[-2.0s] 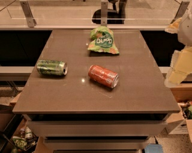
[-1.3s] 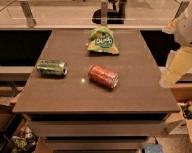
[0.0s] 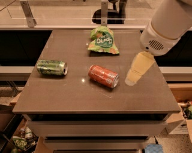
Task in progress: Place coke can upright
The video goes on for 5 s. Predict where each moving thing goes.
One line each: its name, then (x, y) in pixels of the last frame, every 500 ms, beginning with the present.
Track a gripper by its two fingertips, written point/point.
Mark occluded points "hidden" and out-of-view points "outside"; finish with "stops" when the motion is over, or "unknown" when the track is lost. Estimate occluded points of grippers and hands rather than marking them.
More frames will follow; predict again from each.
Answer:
red coke can: (104, 76) (104, 76) (104, 76) (104, 76) (104, 76) (104, 76) (104, 76) (104, 76) (104, 76) (106, 75) (112, 70)
robot gripper: (129, 83)/(142, 38) (116, 85)/(129, 41) (111, 86)/(124, 43) (110, 87)/(122, 44) (108, 88)/(120, 45) (100, 92)/(113, 49) (92, 96)/(106, 53) (85, 96)/(96, 53) (92, 91)/(100, 62) (102, 84)/(108, 69) (110, 79)/(115, 64)

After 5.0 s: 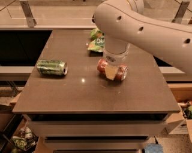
red coke can: (112, 70) (114, 68) (113, 65) (110, 61) (108, 60) (109, 59) (109, 56) (108, 54) (108, 53) (106, 53) (102, 59)
robot gripper: (110, 79)/(115, 64) (111, 78)/(116, 62) (110, 74)/(115, 59) (108, 70)/(113, 55) (106, 70)/(111, 54) (107, 68)/(111, 53) (106, 66)/(110, 50) (105, 64)/(109, 49) (104, 63)/(108, 47) (102, 63)/(106, 48) (98, 68)/(102, 53)

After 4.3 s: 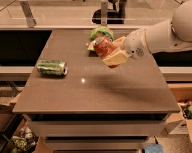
red coke can: (107, 51) (103, 57) (100, 62) (97, 66) (96, 67) (94, 68) (94, 69) (95, 69) stops
robot gripper: (103, 62)/(107, 46) (99, 67)/(103, 51) (96, 72)/(100, 56) (93, 75)/(97, 60) (91, 76)/(95, 62) (89, 77)/(94, 63) (87, 76)/(93, 64) (87, 76)/(93, 64) (88, 76)/(93, 64) (87, 76)/(93, 64) (85, 78)/(94, 62)

